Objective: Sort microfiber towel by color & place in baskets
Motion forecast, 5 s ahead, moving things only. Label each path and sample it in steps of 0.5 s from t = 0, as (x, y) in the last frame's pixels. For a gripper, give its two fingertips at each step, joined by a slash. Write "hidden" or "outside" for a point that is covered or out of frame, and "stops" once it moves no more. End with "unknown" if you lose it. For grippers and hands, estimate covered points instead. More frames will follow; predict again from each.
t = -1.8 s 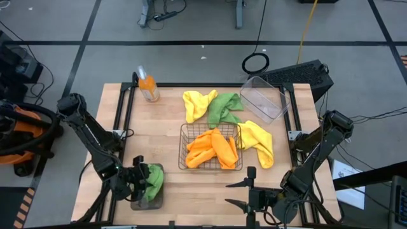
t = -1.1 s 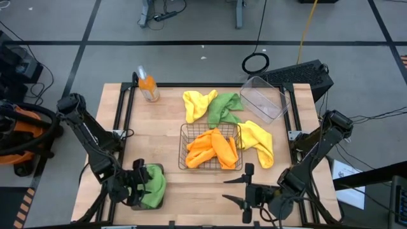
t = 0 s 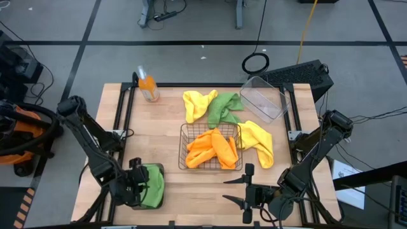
green microfiber towel: (223, 109) (223, 109) (223, 109) (223, 109) (223, 109) (223, 109) (223, 109) (222, 109) (220, 101) (219, 110) (216, 133)
robot's left gripper: (149, 180)/(149, 187) (149, 183)/(149, 184) (149, 181)/(150, 186) (159, 162)/(160, 172) (171, 138)/(173, 147) (177, 140)/(179, 149) (183, 144)/(184, 153) (184, 143)/(185, 152) (184, 143)/(186, 152) (187, 142)/(189, 152) (191, 145)/(193, 157)
robot's right gripper: (223, 195)/(224, 183) (222, 195)/(223, 183) (212, 155)/(215, 145) (221, 106)/(223, 98) (227, 100)/(228, 93) (227, 108)/(227, 98) (228, 111)/(227, 104) (228, 108)/(228, 108) (227, 98)/(227, 98) (229, 104)/(229, 104) (227, 135)/(227, 135)

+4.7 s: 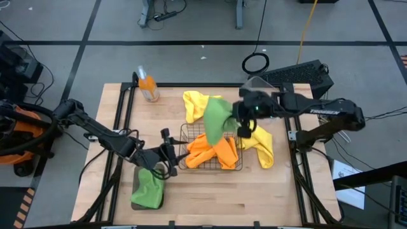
green microfiber towel: (219, 118) (214, 143) (209, 168) (206, 179) (204, 182) (202, 182) (199, 177) (198, 167) (200, 168) (201, 171) (203, 174)
robot's left gripper: (188, 143)/(190, 152) (192, 146)/(194, 162) (196, 165)/(195, 185) (202, 167)/(200, 185) (202, 169)/(200, 184) (201, 178)/(201, 179) (195, 172)/(195, 173) (194, 162)/(194, 163) (195, 175)/(195, 176) (196, 180)/(196, 181) (195, 174)/(195, 183)
robot's right gripper: (227, 116)/(227, 116) (229, 143)/(229, 142) (223, 167)/(223, 167) (208, 177)/(208, 177) (205, 178)/(205, 178) (203, 180)/(203, 177) (208, 183)/(211, 166) (205, 184)/(209, 162) (196, 174)/(201, 153) (198, 181)/(199, 171) (201, 174)/(201, 172)

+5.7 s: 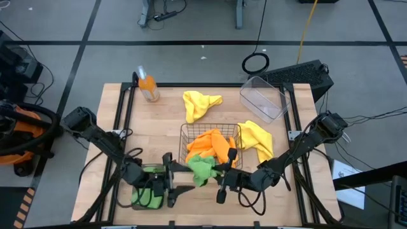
green microfiber towel: (203, 169) (205, 169) (205, 170) (195, 173) (181, 177) (160, 181) (151, 185) (153, 186) stops
robot's left gripper: (193, 173)/(194, 188) (200, 162)/(202, 181) (202, 166)/(203, 177) (197, 174)/(197, 176) (171, 180)/(171, 182) (151, 177)/(151, 179) (143, 183)/(143, 185) (146, 181)/(147, 184) (145, 176)/(148, 184) (142, 178)/(145, 189) (143, 178)/(144, 190)
robot's right gripper: (202, 169)/(203, 168) (202, 170)/(202, 168) (201, 169)/(202, 167) (204, 173)/(207, 163) (218, 175)/(225, 163) (221, 180)/(228, 168) (221, 180)/(228, 168) (219, 175)/(225, 163) stops

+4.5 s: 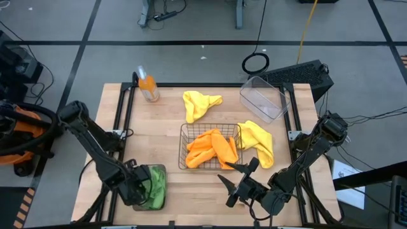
robot's left gripper: (142, 178)/(145, 189) (143, 178)/(144, 190) (155, 183)/(155, 185) (155, 183)/(156, 184) (157, 182)/(157, 184) (151, 185)/(152, 195) (148, 185)/(148, 196) (160, 180)/(160, 191) (173, 177)/(173, 189) (181, 169)/(182, 181) (186, 170)/(186, 182)
robot's right gripper: (218, 174)/(225, 162) (218, 174)/(225, 163) (219, 175)/(225, 163) (219, 175)/(225, 163) (219, 176)/(226, 164) (221, 179)/(227, 168) (221, 180)/(227, 168) (228, 188)/(233, 176) (249, 179)/(252, 168) (253, 168)/(259, 156) (248, 151)/(254, 141)

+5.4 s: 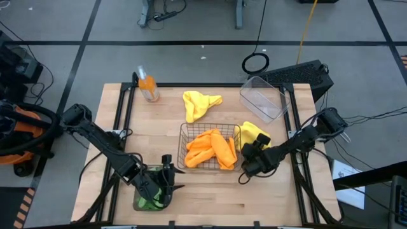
yellow microfiber towel: (252, 138) (254, 145) (248, 154) (240, 163) (231, 172) (220, 184) (204, 193) (200, 191) (196, 192) (193, 178) (195, 159)
robot's left gripper: (185, 173)/(184, 185) (185, 173)/(184, 185) (190, 170)/(189, 182) (198, 167)/(197, 179) (208, 178)/(206, 192) (204, 184)/(203, 196) (204, 193)/(203, 205) (207, 174)/(209, 189) (207, 188)/(207, 191) (200, 172)/(200, 173) (201, 152)/(202, 153)
robot's right gripper: (247, 149)/(250, 144) (252, 153)/(252, 152) (253, 172)/(253, 172) (248, 184)/(248, 184) (242, 176)/(242, 176) (229, 194)/(229, 194) (210, 193)/(210, 193) (206, 197)/(206, 197) (205, 191)/(204, 188) (220, 192)/(222, 177) (203, 201)/(207, 185)

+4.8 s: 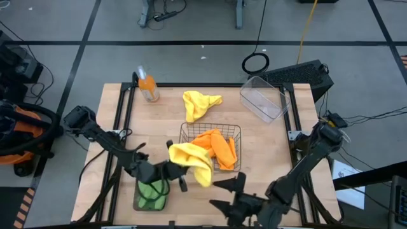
yellow microfiber towel: (193, 161) (196, 155) (199, 160) (200, 163) (207, 162) (213, 160) (248, 106) (262, 87) (263, 81) (263, 91) (265, 100)
robot's left gripper: (200, 158)/(200, 158) (203, 153)/(203, 153) (204, 167)/(204, 169) (203, 172)/(203, 173) (200, 175)/(199, 182) (192, 171)/(190, 184) (192, 168)/(191, 182) (195, 161)/(194, 175) (196, 159)/(195, 172) (198, 152)/(198, 165) (200, 152)/(199, 164)
robot's right gripper: (210, 201)/(213, 183) (197, 181)/(202, 168) (199, 166)/(205, 154) (200, 165)/(205, 156) (204, 165)/(205, 165) (220, 158)/(220, 158) (254, 105)/(254, 104) (275, 83)/(275, 83) (262, 89)/(262, 89) (264, 92)/(264, 92) (265, 99)/(265, 99)

